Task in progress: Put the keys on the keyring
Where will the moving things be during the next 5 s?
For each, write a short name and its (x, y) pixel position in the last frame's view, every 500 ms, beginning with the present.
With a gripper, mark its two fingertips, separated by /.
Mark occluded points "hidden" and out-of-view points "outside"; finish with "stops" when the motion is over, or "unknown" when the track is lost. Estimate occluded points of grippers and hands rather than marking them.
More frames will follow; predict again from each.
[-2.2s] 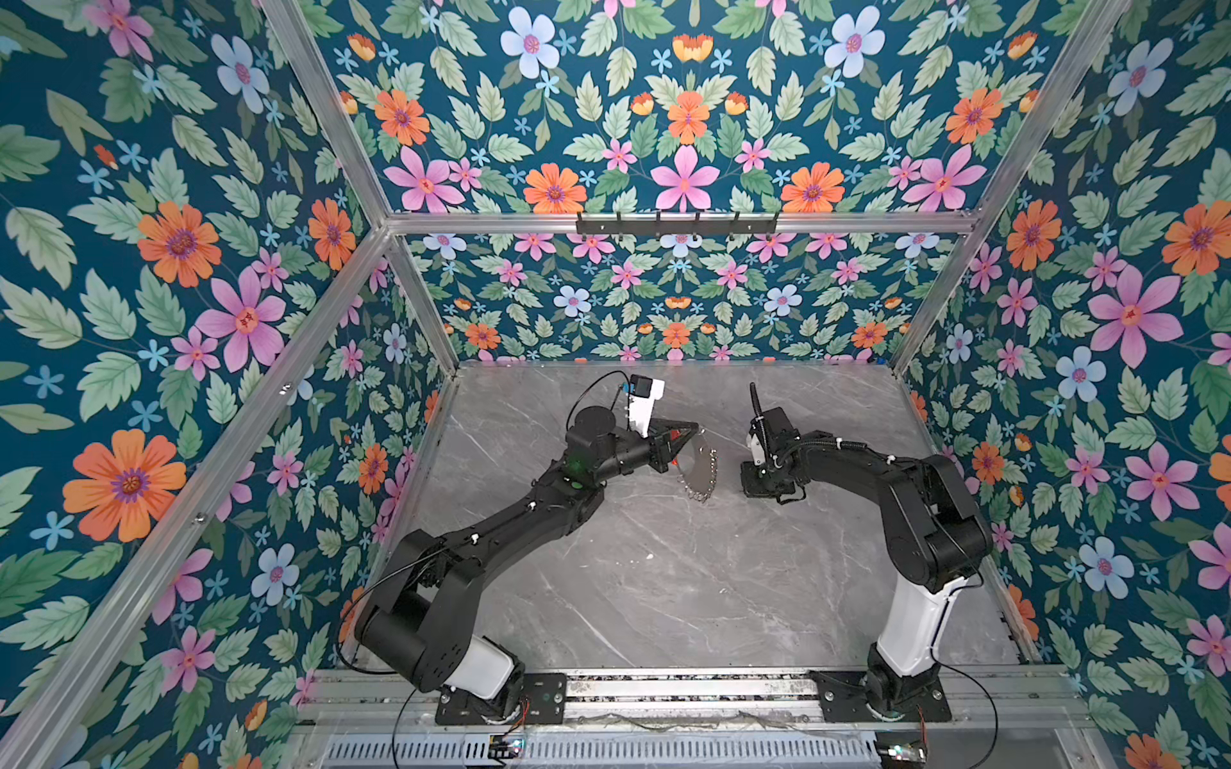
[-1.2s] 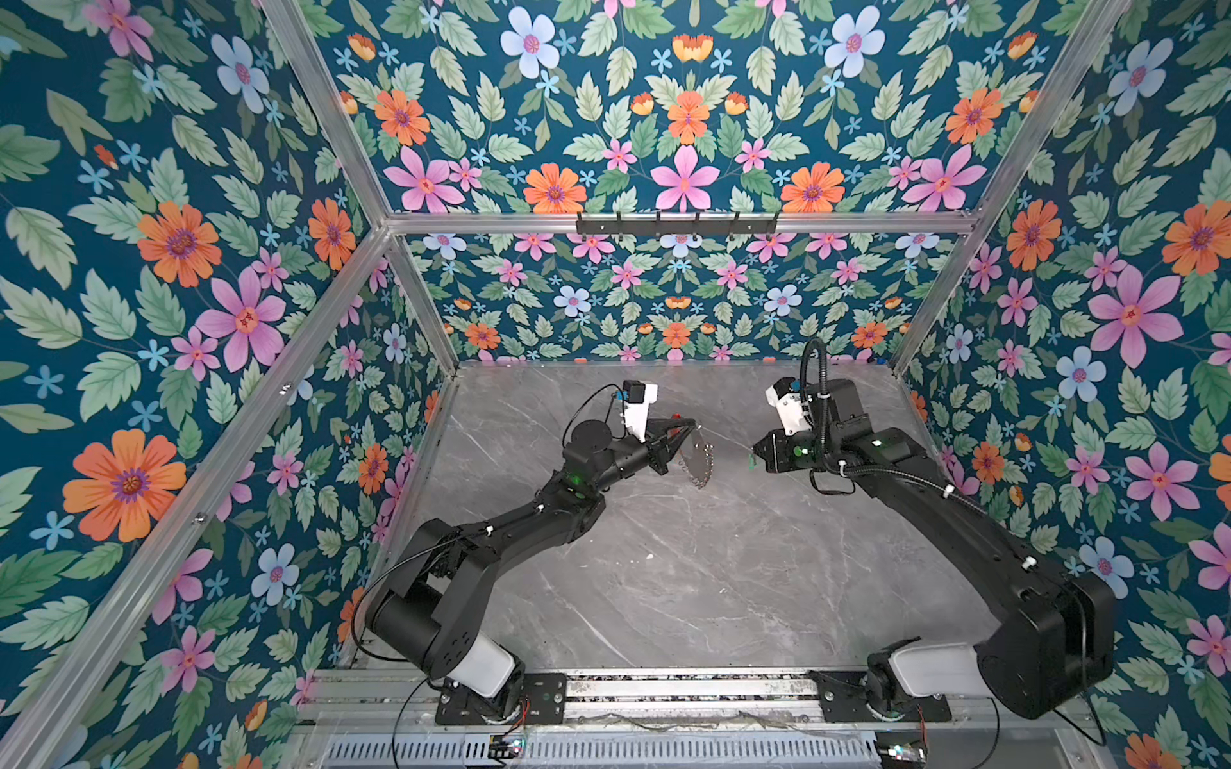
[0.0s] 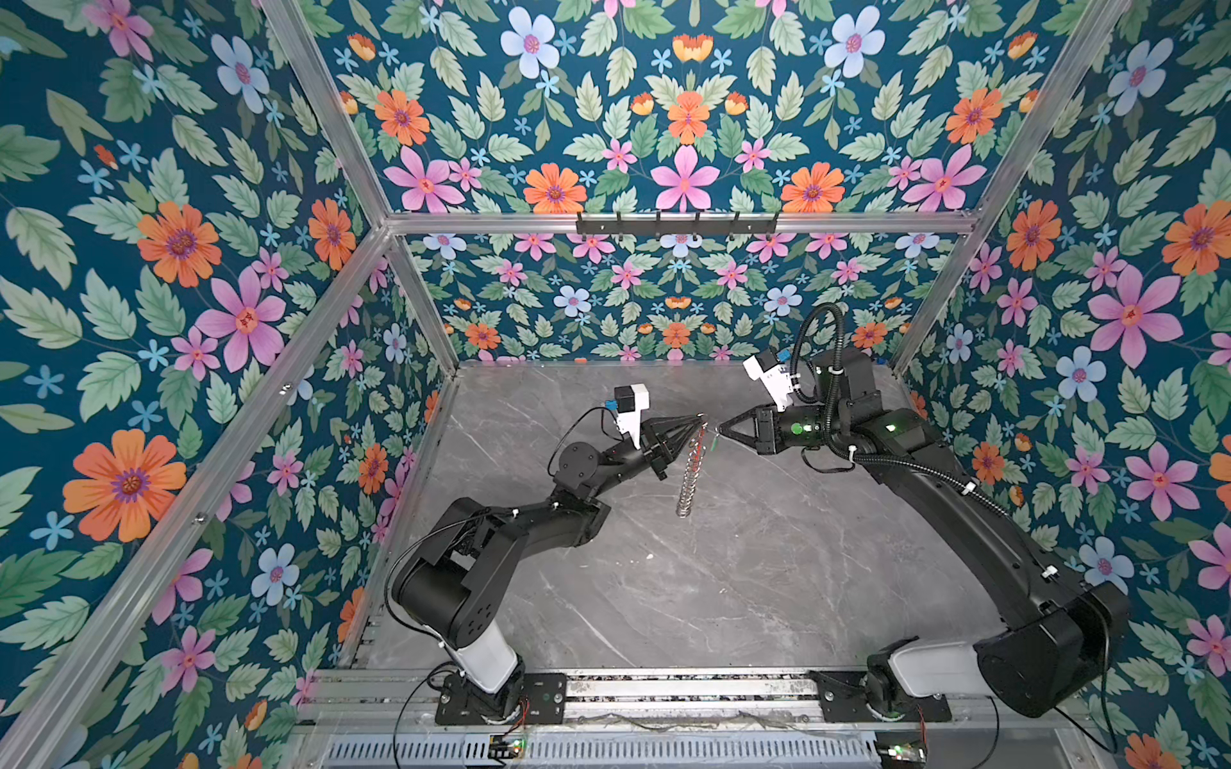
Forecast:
metal keyring plate with small rings: (690, 471) (695, 460) (699, 449) (705, 456) (711, 469) stops
key with red tag: (696, 446) (695, 428) (693, 410) (692, 424) (691, 448) stops
robot's right gripper: (721, 429)/(722, 429) (715, 418)/(715, 418) (711, 416)/(712, 416) (708, 414)/(709, 414) (707, 408)/(707, 408) (726, 404)/(727, 404) (720, 424)/(721, 423) (713, 421)/(714, 421) (713, 417)/(714, 417) (718, 420)/(718, 420) (724, 425)/(725, 425)

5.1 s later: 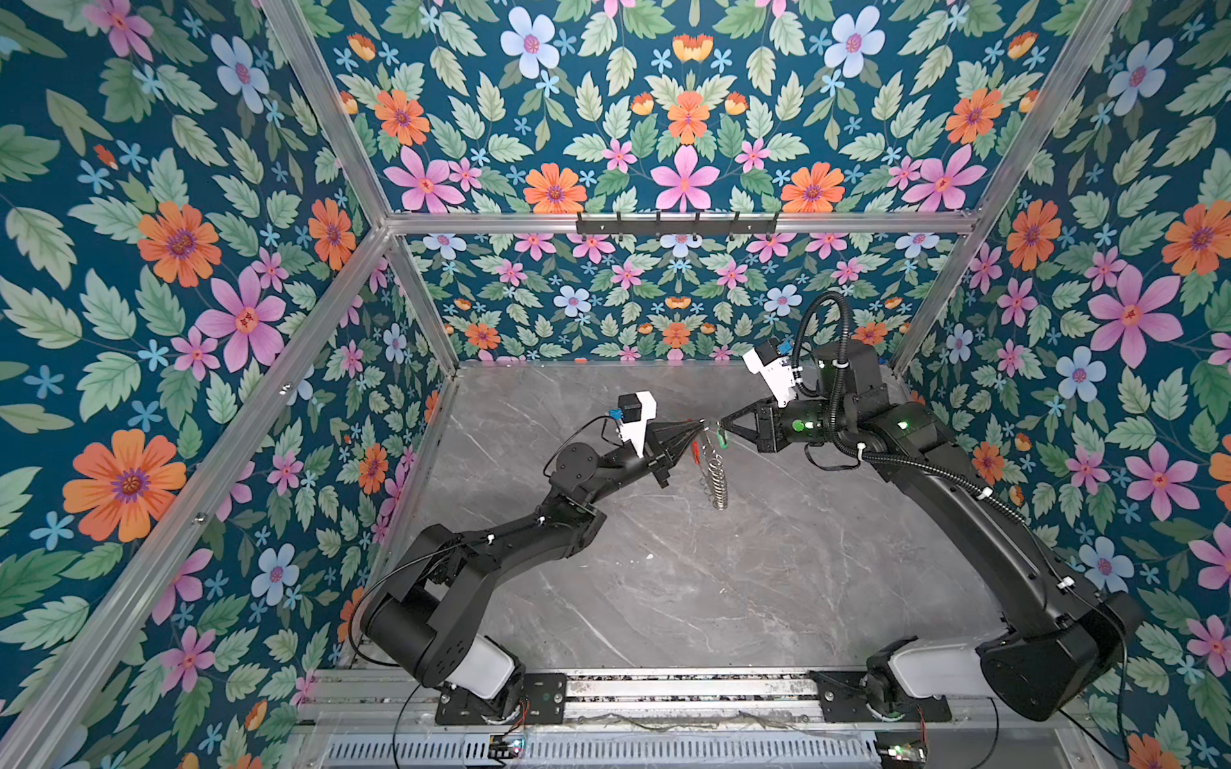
metal keyring plate with small rings: (712, 467) (699, 461) (704, 462) (708, 465) (701, 462) (688, 448) (705, 448) (699, 449) (692, 441) (691, 436) (695, 419)
key with red tag: (696, 452) (685, 417) (687, 422) (690, 446) (680, 420) (698, 402) (683, 403) (700, 421) (701, 397) (703, 392) (716, 384)
key with green tag: (721, 436) (712, 429) (711, 432) (706, 429) (706, 430) (706, 427) (719, 423) (713, 428) (711, 424) (707, 422) (700, 410)
robot's left gripper: (702, 424)/(702, 424) (703, 425)/(703, 425) (703, 426)/(703, 426) (701, 425)/(701, 425) (699, 426)/(699, 426) (699, 412)/(699, 412) (704, 409)/(704, 409) (702, 409)/(702, 409) (700, 408)/(700, 408) (701, 404)/(701, 404) (700, 387)/(700, 387)
robot's right gripper: (723, 423)/(723, 423) (716, 424)/(717, 424) (713, 422)/(713, 422) (713, 426)/(713, 426) (710, 429)/(711, 429) (709, 421)/(715, 421) (723, 406)/(729, 403) (714, 402)/(716, 401) (711, 409)/(713, 408) (706, 410)/(708, 409) (701, 411)/(702, 411)

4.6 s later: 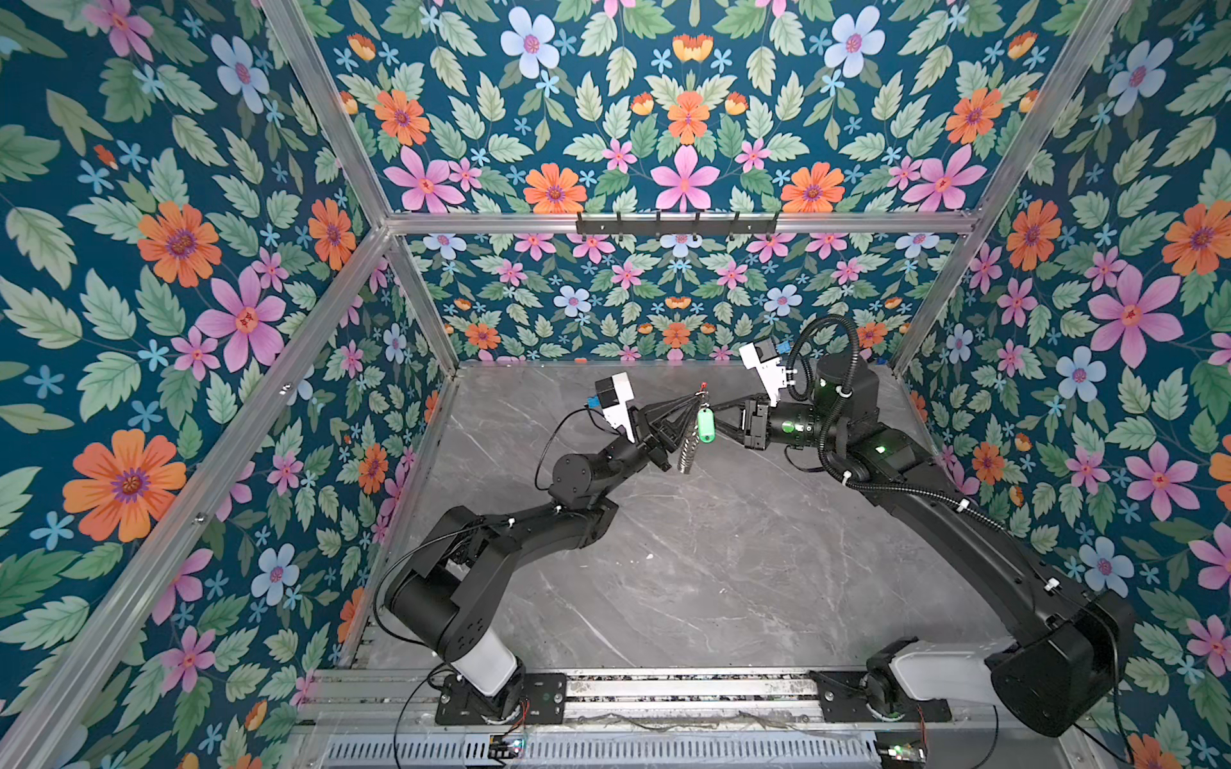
key with red tag: (704, 390) (710, 384) (689, 381) (695, 387) (694, 382) (694, 386) (694, 423) (696, 399) (701, 416) (699, 425) (700, 434)
robot's left gripper: (698, 398)/(698, 398) (700, 386)/(700, 386) (700, 387)/(700, 387) (697, 387)/(697, 387) (695, 387)/(695, 387) (698, 394)/(698, 394) (702, 399)/(702, 399) (703, 398)/(703, 398) (703, 396)/(703, 396) (698, 396)/(701, 402) (679, 380)/(683, 389)
robot's right gripper: (700, 414)/(702, 413) (715, 405)/(717, 405) (710, 404)/(715, 400) (708, 402)/(708, 401) (696, 413)/(696, 413) (727, 404)/(728, 403) (713, 395)/(714, 394) (710, 399)/(713, 398) (709, 397)/(710, 397) (710, 397)/(711, 397) (704, 410)/(704, 410)

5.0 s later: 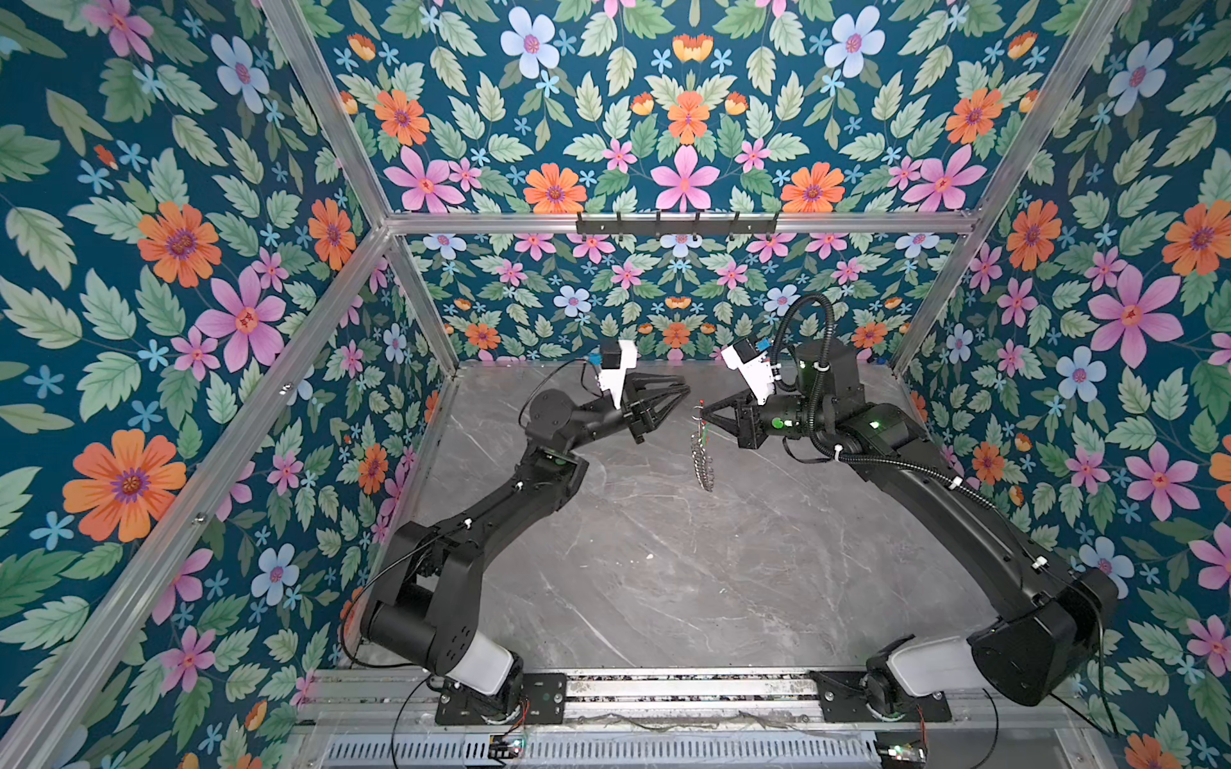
metal keyring plate with small rings: (700, 452) (692, 461) (697, 462) (700, 457) (696, 452) (692, 446) (689, 447) (687, 443) (686, 436) stops
key with red tag: (700, 434) (701, 439) (704, 440) (704, 436) (699, 427) (694, 417) (693, 428) (690, 422) (692, 402) (704, 418) (699, 397)
key with green tag: (702, 431) (708, 439) (709, 439) (709, 435) (705, 432) (702, 429) (700, 422) (694, 410) stops
robot's left gripper: (683, 380)/(687, 389) (696, 407)/(698, 415) (705, 418)/(705, 420) (704, 418)/(704, 418) (700, 419)/(700, 419) (698, 404)/(698, 404) (694, 404)/(694, 404) (691, 389)/(691, 389) (690, 387)/(690, 387) stops

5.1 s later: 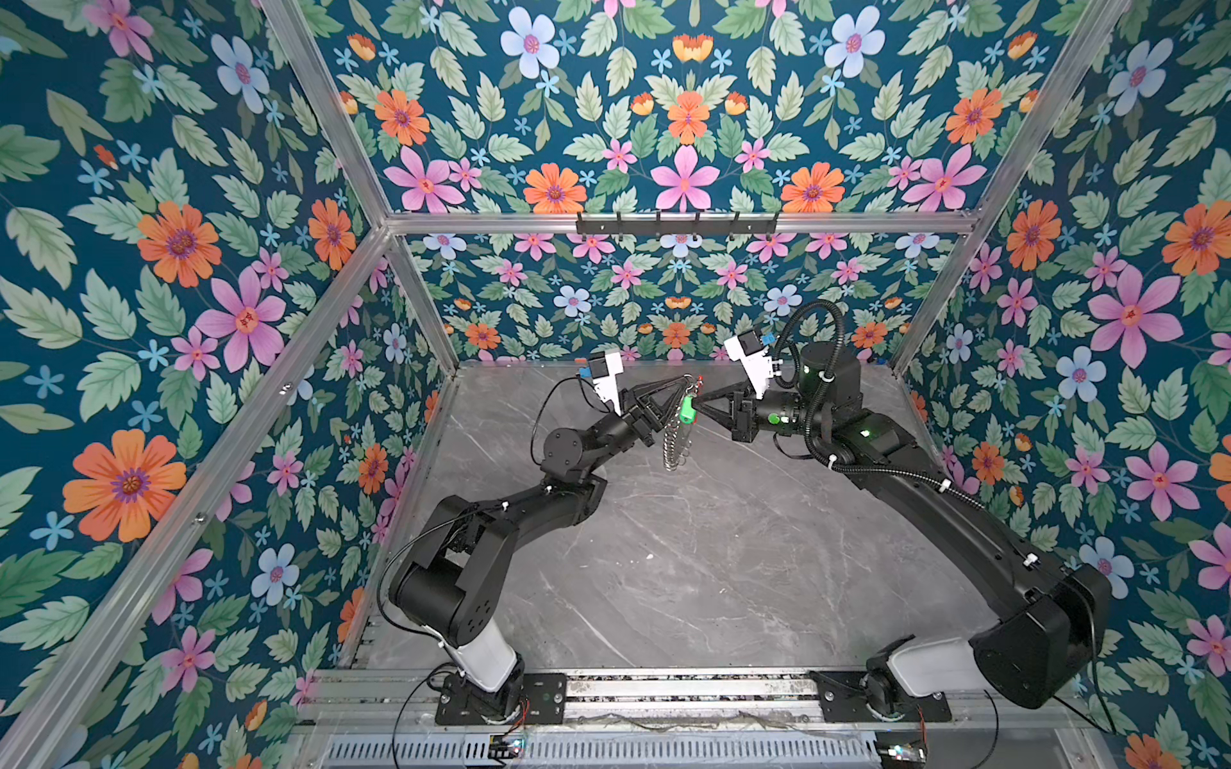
metal keyring plate with small rings: (677, 431) (679, 422) (682, 433) (687, 445) (690, 436) (684, 433) (682, 441) (694, 444) (691, 455) (685, 468) (680, 474)
key with red tag: (696, 388) (699, 381) (695, 399) (701, 426) (697, 415) (692, 406) (692, 407) (696, 412) (690, 427) (685, 440) (675, 447)
key with green tag: (687, 408) (691, 405) (698, 409) (702, 414) (699, 414) (697, 412) (700, 417) (702, 426) (700, 437) stops
robot's left gripper: (686, 380)/(686, 380) (688, 382)/(688, 382) (692, 386)/(692, 386) (692, 390)/(692, 390) (691, 390)/(691, 390) (692, 389)/(692, 389) (690, 388)/(691, 389) (677, 384)/(681, 390) (689, 417)/(691, 421) (694, 424)/(694, 424) (690, 432)/(690, 432)
robot's right gripper: (693, 402)/(693, 402) (690, 408)/(690, 408) (711, 407)/(718, 402) (700, 390)/(703, 388) (698, 393)/(701, 390) (695, 394)/(697, 393) (696, 393)/(696, 393) (699, 411)/(699, 411) (696, 424)/(696, 424) (695, 427)/(695, 427) (690, 437)/(706, 424)

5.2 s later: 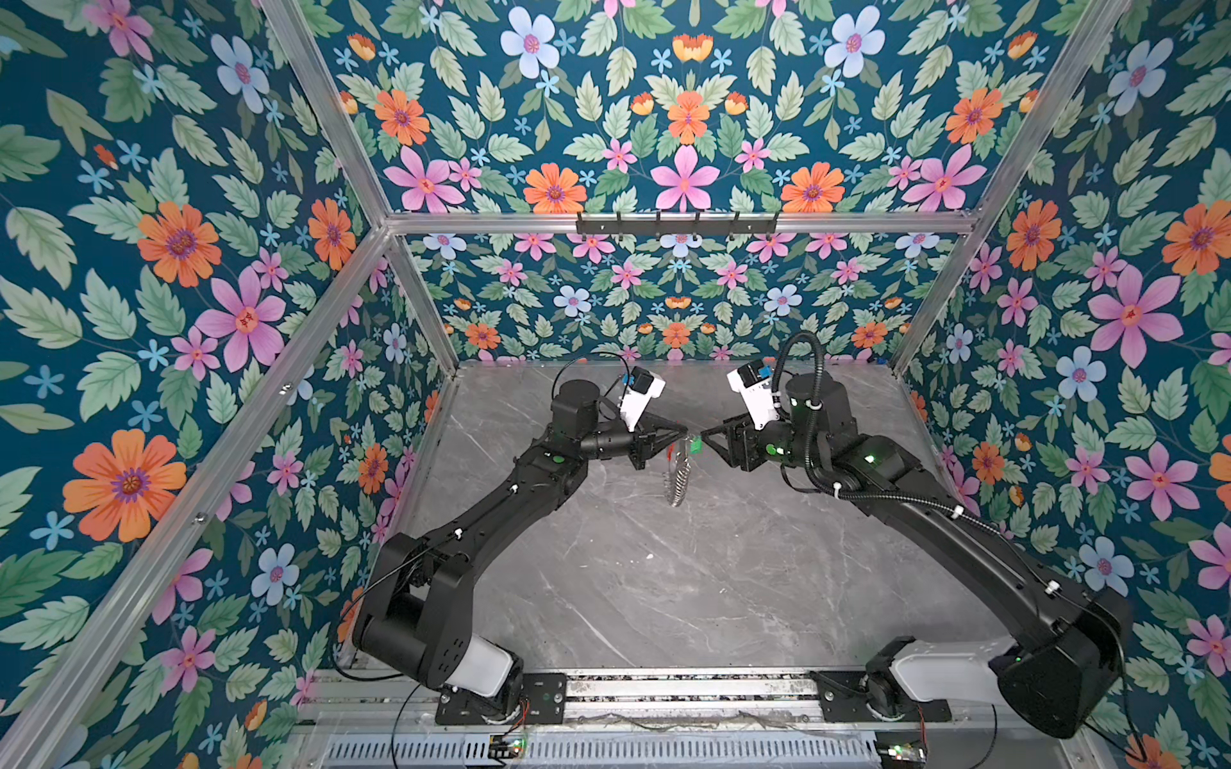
metal keyring plate with small rings: (679, 473) (698, 446) (690, 442) (691, 444) (695, 469) (700, 494) (705, 461) (692, 459) (692, 477) (690, 448) (679, 456)
key with red tag: (671, 450) (698, 421) (689, 418) (689, 420) (690, 446) (690, 473) (689, 417) (700, 413) (679, 458) (708, 408) (696, 408)
key with green tag: (694, 444) (708, 423) (704, 411) (699, 414) (700, 435) (702, 456) (702, 442) stops
robot's left gripper: (688, 432)/(688, 432) (699, 410)/(699, 410) (698, 403)/(698, 403) (705, 391)/(705, 391) (701, 422)/(701, 422) (700, 439)/(700, 439) (700, 430)/(700, 430) (697, 421)/(697, 421) (699, 417)/(699, 417) stops
robot's right gripper: (702, 436)/(722, 426) (737, 468)/(760, 466) (725, 430)/(747, 427) (726, 387)/(744, 393) (739, 439)/(755, 443) (720, 445)/(732, 448) (708, 441)/(718, 443) (710, 438)/(719, 438) (703, 437)/(712, 435) (701, 431)/(703, 430) (695, 438)/(695, 438)

